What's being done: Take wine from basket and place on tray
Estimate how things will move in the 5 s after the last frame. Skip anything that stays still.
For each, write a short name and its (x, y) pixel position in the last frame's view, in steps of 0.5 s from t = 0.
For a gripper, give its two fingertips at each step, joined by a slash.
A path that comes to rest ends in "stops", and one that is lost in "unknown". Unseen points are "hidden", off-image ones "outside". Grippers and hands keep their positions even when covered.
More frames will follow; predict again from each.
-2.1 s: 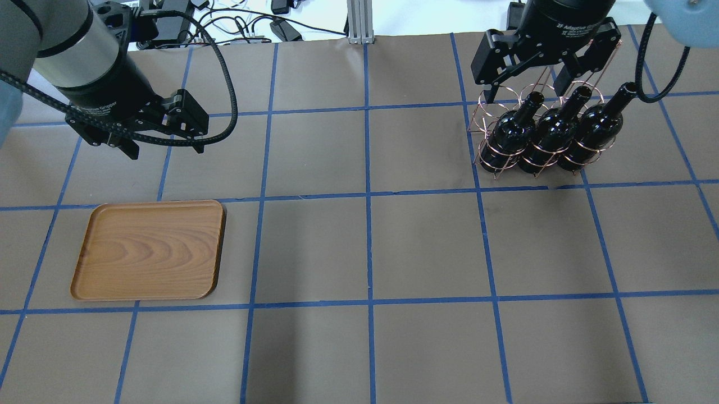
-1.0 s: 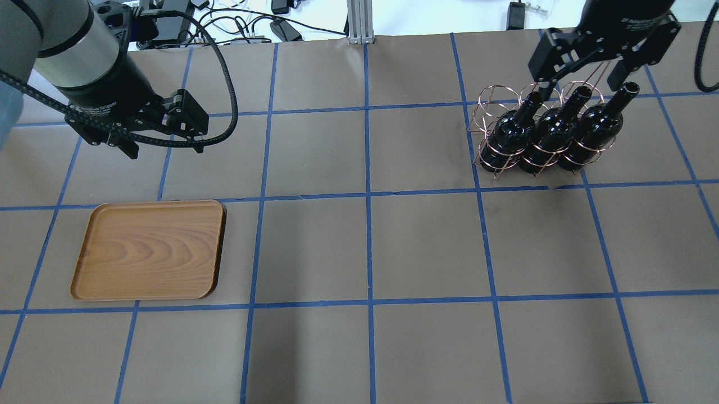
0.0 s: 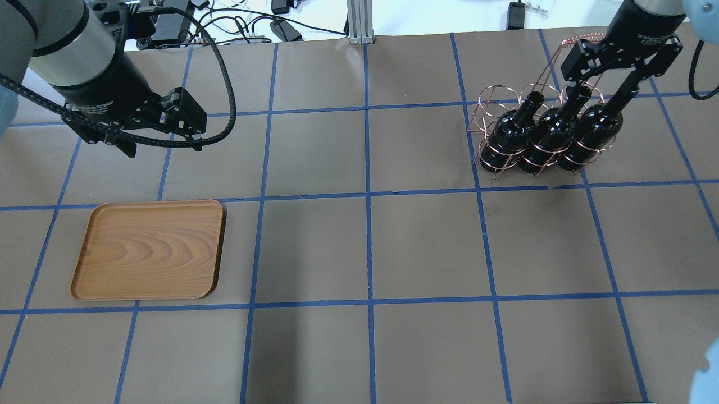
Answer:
dark wine bottle: (553, 132) (553, 132) (553, 132) (553, 132) (554, 131) (558, 126) (579, 122) (566, 133) (459, 168) (369, 191) (341, 206)
robot's right gripper: (571, 93)/(623, 91) (560, 94)/(607, 93) (557, 106)/(596, 106) (562, 112)/(585, 112) (565, 113)/(581, 112) (566, 105)/(583, 105) (597, 86)/(618, 85) (615, 113)/(644, 113) (459, 147)/(484, 149) (348, 171)/(368, 175) (327, 193)/(344, 197)

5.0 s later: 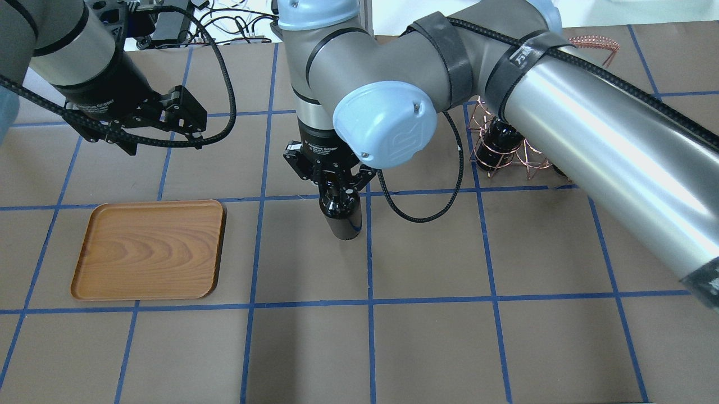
robot's left gripper: (136, 152)/(197, 145) (135, 152)/(196, 145) (135, 152)/(196, 145) (136, 152)/(196, 146) (161, 154)/(221, 151) (233, 159)/(291, 165) (278, 168)/(333, 179) (295, 171)/(346, 183) (303, 184)/(350, 195) (311, 189)/(353, 200) (319, 193)/(347, 200)
robot's right gripper: (326, 194)/(344, 198) (323, 202)/(340, 206) (317, 199)/(349, 205) (330, 145)/(384, 151) (468, 97)/(530, 93) (515, 114)/(580, 106) (509, 119)/(572, 109) (500, 120)/(561, 111) (501, 123)/(562, 113) (498, 129)/(559, 119) (496, 130)/(555, 122)

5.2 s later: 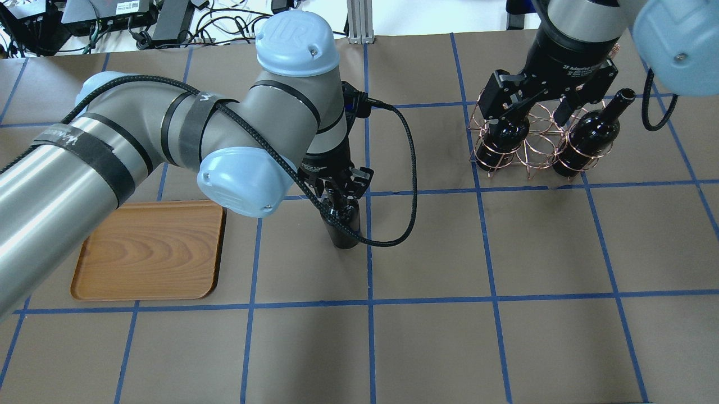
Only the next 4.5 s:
dark wine bottle: (340, 215) (333, 206) (302, 186) (251, 184) (188, 201) (125, 219) (124, 222) stops
robot's left gripper: (321, 193)/(345, 200) (322, 189)/(338, 194) (263, 154)/(280, 158) (150, 138)/(167, 142) (96, 171)/(112, 174) (88, 195)/(104, 197) (87, 199)/(104, 201) (52, 182)/(102, 187) (72, 151)/(129, 149) (140, 150)/(201, 149)

